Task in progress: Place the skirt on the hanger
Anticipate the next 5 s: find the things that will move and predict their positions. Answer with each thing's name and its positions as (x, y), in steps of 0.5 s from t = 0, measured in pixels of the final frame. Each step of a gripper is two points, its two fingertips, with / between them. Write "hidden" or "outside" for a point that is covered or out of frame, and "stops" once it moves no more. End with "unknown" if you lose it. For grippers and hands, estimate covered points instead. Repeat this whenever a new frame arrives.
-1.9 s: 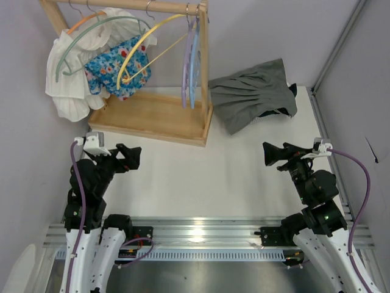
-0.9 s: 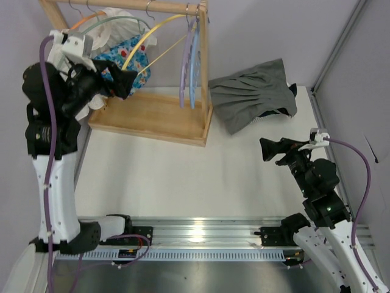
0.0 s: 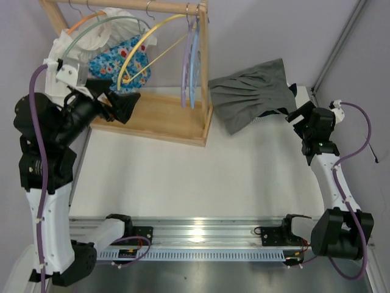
grey pleated skirt: (251, 95) (251, 95) (251, 95) (252, 95) (253, 92) (271, 86) (264, 143) (242, 176) (241, 178) (242, 177) (239, 176)
robot's left gripper: (115, 80)/(140, 91) (134, 132)/(153, 139) (139, 142)/(157, 147) (140, 141)/(158, 145) (143, 143)/(160, 148) (147, 146)/(163, 151) (161, 147)/(175, 157) (189, 159)/(202, 177) (219, 159)/(238, 173) (245, 150)/(255, 158) (249, 151)/(249, 151)
robot's right gripper: (291, 114)/(305, 130) (296, 108)/(303, 125) (287, 106)/(291, 122) (293, 105)/(293, 105) (294, 76)/(294, 76) (293, 40)/(293, 40) (282, 85)/(282, 85) (237, 149)/(237, 149) (242, 142)/(242, 142) (250, 139)/(250, 139) (250, 140)/(250, 140)

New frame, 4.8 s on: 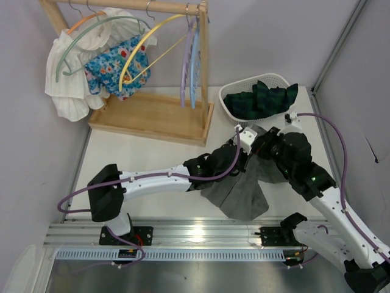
grey pleated skirt: (243, 177) (232, 173) (220, 171) (216, 172) (213, 172) (217, 165) (236, 153) (255, 158) (251, 183) (253, 177) (247, 185)
robot's left gripper: (250, 152)/(252, 153) (232, 146)/(232, 146) (208, 146)/(208, 146) (200, 147)/(200, 147) (199, 147)/(199, 147) (196, 145)/(196, 145) (187, 138)/(187, 138) (196, 144)/(196, 144) (209, 162)/(209, 162) (211, 152)/(211, 152) (206, 169)/(206, 169)
robot's right gripper: (250, 140)/(250, 140) (253, 130)/(269, 138) (266, 148)/(283, 160) (251, 176)/(265, 187) (246, 191)/(256, 199) (256, 152)/(256, 152) (281, 106)/(281, 106) (324, 117)/(324, 117) (292, 133)/(292, 133) (284, 127)/(284, 127) (280, 140)/(280, 140)

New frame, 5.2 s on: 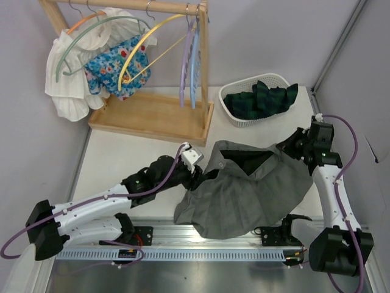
grey pleated skirt: (244, 189) (251, 189) (251, 190) (250, 190) (247, 192) (241, 193) (236, 194) (231, 195) (226, 195) (219, 195) (212, 195)
robot's left gripper: (200, 168)/(207, 176) (197, 139)/(217, 151) (233, 149)/(254, 158) (222, 157)/(238, 163) (212, 166)/(213, 166) (194, 174)/(196, 174) (201, 172)/(202, 172) (204, 167)/(205, 167) (197, 169)/(198, 169) (191, 171)/(192, 171) (183, 170)/(184, 170)
robot's right gripper: (278, 145)/(278, 145) (280, 143)/(280, 143) (283, 149)/(283, 149) (284, 150)/(284, 150) (284, 149)/(284, 149) (276, 152)/(276, 152) (254, 144)/(268, 151) (246, 159)/(263, 158) (227, 175)/(243, 164) (222, 171)/(234, 160) (220, 164)/(228, 157)

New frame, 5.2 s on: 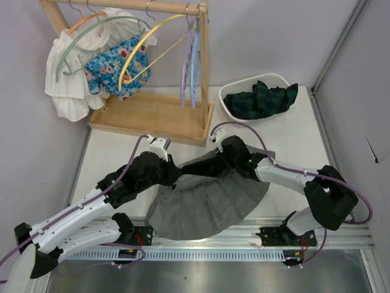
grey pleated skirt: (209, 195) (213, 189) (216, 183) (218, 185) (220, 187) (221, 189) (219, 191) (220, 184) (222, 175) (222, 175) (227, 170)
robot's left gripper: (180, 172)/(181, 172) (179, 169)/(180, 169) (177, 167)/(179, 167) (177, 165)/(178, 165) (176, 169)/(177, 169) (177, 173)/(178, 174) (183, 171)/(186, 172) (185, 161)/(188, 162) (185, 146)/(187, 147) (186, 152)/(188, 152) (183, 146)/(186, 146)
robot's right gripper: (228, 157)/(229, 156) (226, 132)/(226, 132) (233, 142)/(233, 142) (237, 142)/(237, 142) (241, 146)/(241, 146) (234, 149)/(234, 149) (218, 151)/(218, 151) (233, 142)/(233, 142) (247, 131)/(247, 131) (239, 128)/(239, 128) (241, 130)/(241, 130)

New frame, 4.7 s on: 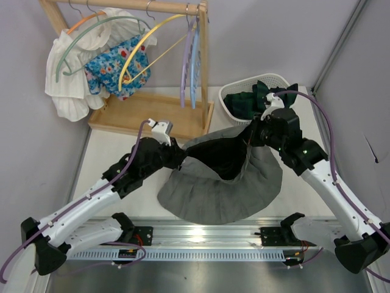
grey pleated skirt: (222, 177) (231, 163) (248, 161) (254, 165) (255, 164) (255, 163) (250, 120) (255, 133) (246, 175) (240, 184) (238, 188)
robot's left gripper: (184, 152)/(187, 153) (180, 125)/(183, 126) (184, 132)/(201, 141) (211, 156)/(231, 166) (218, 163)/(238, 171) (220, 158)/(220, 158) (224, 83)/(224, 83) (222, 127)/(222, 127) (212, 177)/(216, 181) (193, 163)/(211, 175) (195, 168)/(212, 173)
robot's right gripper: (241, 133)/(241, 133) (244, 109)/(244, 109) (260, 111)/(260, 111) (257, 118)/(257, 118) (258, 118)/(258, 118) (265, 117)/(265, 117) (295, 75)/(295, 75) (289, 125)/(289, 125) (274, 183)/(278, 185) (268, 170)/(287, 176) (262, 173)/(272, 180)

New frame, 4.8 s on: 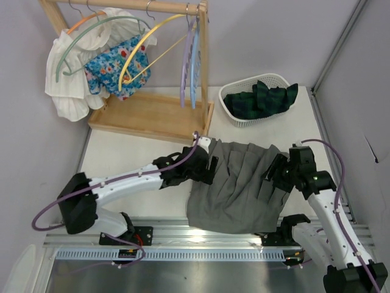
grey pleated skirt: (238, 189) (239, 187) (243, 178) (245, 171) (244, 170) (244, 170) (244, 170) (244, 171) (244, 171) (237, 170) (245, 172)
robot's left gripper: (195, 168)/(213, 175) (192, 160)/(208, 163) (205, 152)/(205, 152) (202, 139)/(202, 139) (189, 146)/(206, 147) (188, 178)/(202, 179) (191, 192)/(205, 192) (195, 192)/(208, 192) (201, 192)/(201, 192) (186, 171)/(186, 171) (218, 183)/(218, 183)
robot's right gripper: (262, 177)/(273, 183) (268, 174)/(274, 178) (274, 168)/(277, 171) (271, 146)/(283, 152) (242, 152)/(253, 155) (233, 156)/(244, 159) (200, 143)/(213, 145) (197, 136)/(207, 137) (203, 135)/(203, 135) (207, 119)/(207, 119) (258, 136)/(258, 136)

